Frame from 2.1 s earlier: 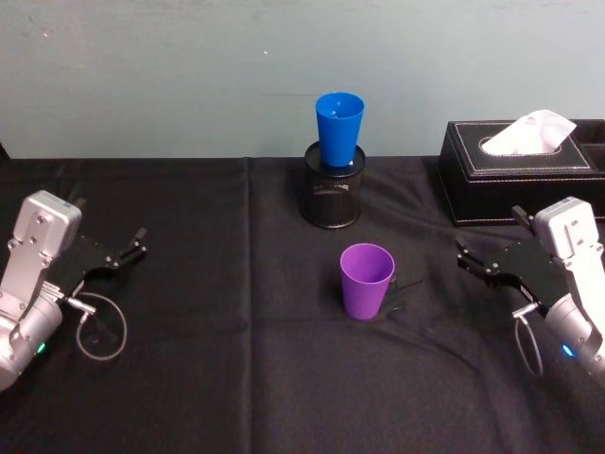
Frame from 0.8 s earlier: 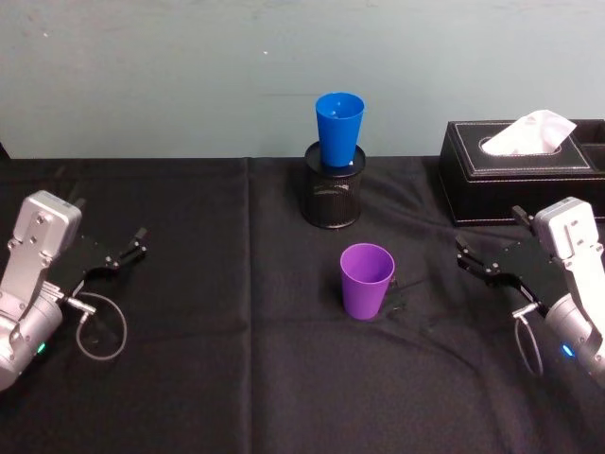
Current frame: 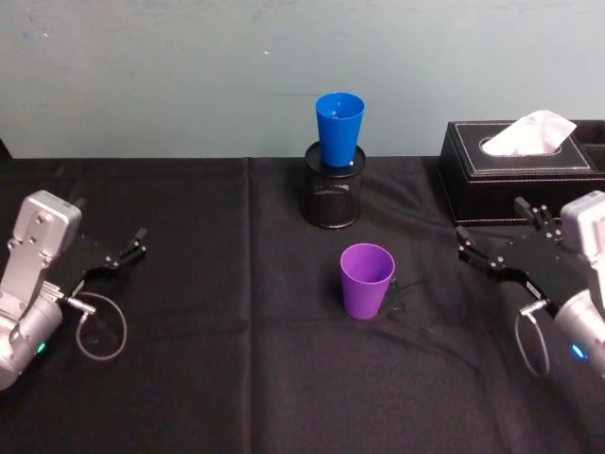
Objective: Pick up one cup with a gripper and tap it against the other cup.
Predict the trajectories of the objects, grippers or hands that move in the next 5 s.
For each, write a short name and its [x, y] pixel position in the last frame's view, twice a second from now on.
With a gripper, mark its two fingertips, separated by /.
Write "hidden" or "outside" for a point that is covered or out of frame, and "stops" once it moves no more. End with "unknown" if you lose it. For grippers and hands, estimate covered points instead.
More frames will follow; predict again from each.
purple plastic cup: [366, 280] [366, 280] [366, 280] [366, 280] [366, 280] [366, 280] [366, 280] [366, 258] [366, 236] [367, 215] [367, 214]
robot's right gripper: [461, 233]/[517, 205] [426, 310]/[474, 275] [381, 322]/[425, 284] [352, 297]/[395, 262] [344, 281]/[387, 249] [335, 281]/[379, 250] [338, 279]/[376, 251] [341, 276]/[373, 252] [340, 240]/[373, 215] [341, 208]/[375, 184] [341, 208]/[375, 183]

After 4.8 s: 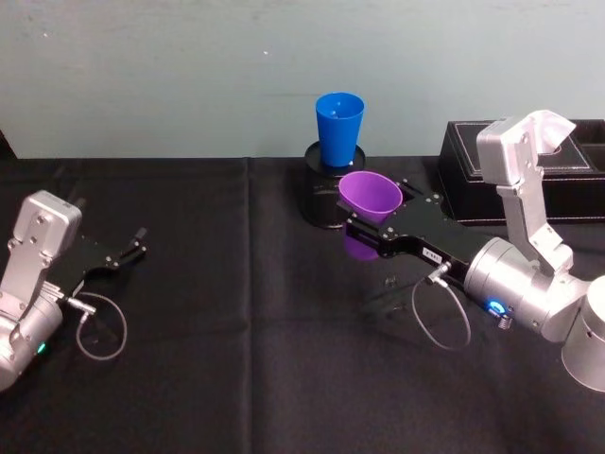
purple plastic cup: [367, 214] [367, 215] [367, 215] [367, 215] [367, 215] [367, 215] [367, 215] [367, 215] [361, 214] [349, 193] [347, 175]
robot's right gripper: [341, 208]/[375, 183] [341, 209]/[375, 184] [341, 209]/[375, 184] [341, 209]/[375, 184] [341, 209]/[375, 184] [341, 209]/[375, 184] [341, 209]/[375, 184] [341, 209]/[375, 184] [338, 209]/[372, 184] [323, 184]/[356, 163] [322, 164]/[355, 145]

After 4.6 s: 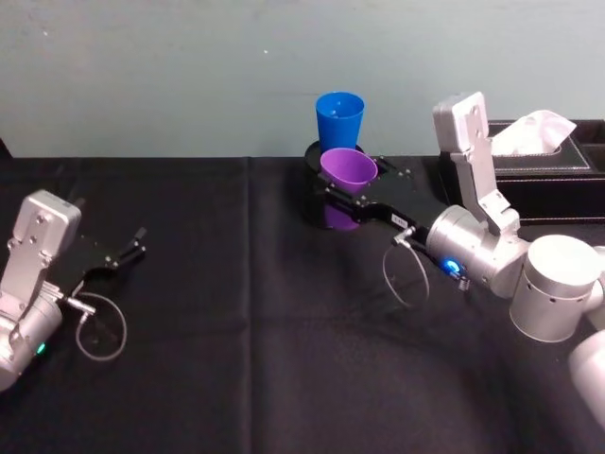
purple plastic cup: [346, 187] [348, 172] [349, 156] [351, 143] stops
robot's right gripper: [322, 178]/[355, 158] [322, 160]/[355, 142] [321, 142]/[354, 125] [327, 129]/[360, 114] stops

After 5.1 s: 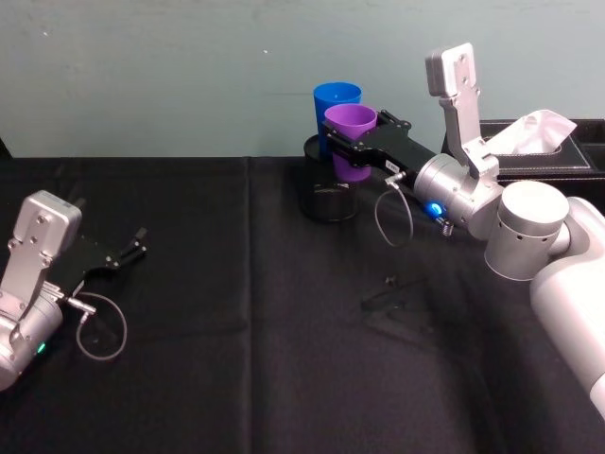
purple plastic cup: [351, 140] [351, 140] [349, 154] [345, 190] [340, 226] [343, 254] [347, 280] stops
robot's right gripper: [326, 128]/[359, 113] [326, 128]/[359, 113] [326, 128]/[359, 113] [322, 156]/[354, 136] [313, 218]/[345, 192] [321, 265]/[351, 240] [322, 274]/[352, 250] [318, 278]/[357, 247] [325, 262]/[370, 228] [369, 217]/[423, 194] [410, 237]/[466, 222]

